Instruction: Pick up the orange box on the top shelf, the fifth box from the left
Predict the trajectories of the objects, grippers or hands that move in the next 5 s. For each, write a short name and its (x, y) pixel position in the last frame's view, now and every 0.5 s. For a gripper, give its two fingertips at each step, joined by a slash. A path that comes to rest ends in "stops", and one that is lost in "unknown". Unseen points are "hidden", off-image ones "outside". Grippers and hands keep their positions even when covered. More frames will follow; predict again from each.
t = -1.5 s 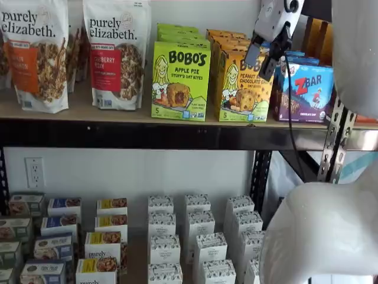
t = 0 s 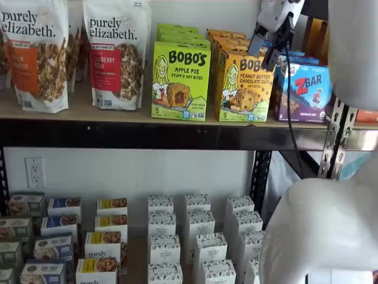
robot gripper: (253, 55)/(266, 70) (255, 54)/(269, 69) (255, 53)/(267, 70) (256, 47)/(267, 66) (253, 45)/(265, 63) (252, 49)/(265, 65) (252, 54)/(265, 68) (251, 57)/(264, 72) (250, 59)/(262, 75) stops

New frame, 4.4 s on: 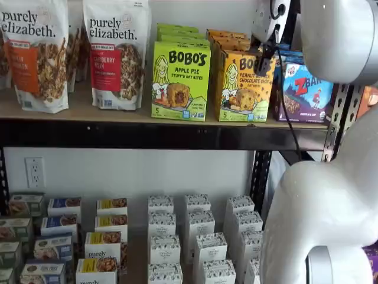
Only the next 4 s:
orange Bobo's oat bites box: (245, 86) (245, 86) (245, 86) (245, 86) (246, 84) (249, 83) (257, 90) (263, 101) (266, 106)
robot gripper: (250, 60)/(261, 76) (250, 60)/(261, 75) (252, 64)/(260, 76) (253, 66)/(259, 76) (254, 63)/(261, 74) (258, 63)/(265, 74) (266, 68)/(273, 80) (274, 78)/(280, 90) (278, 83)/(285, 96)

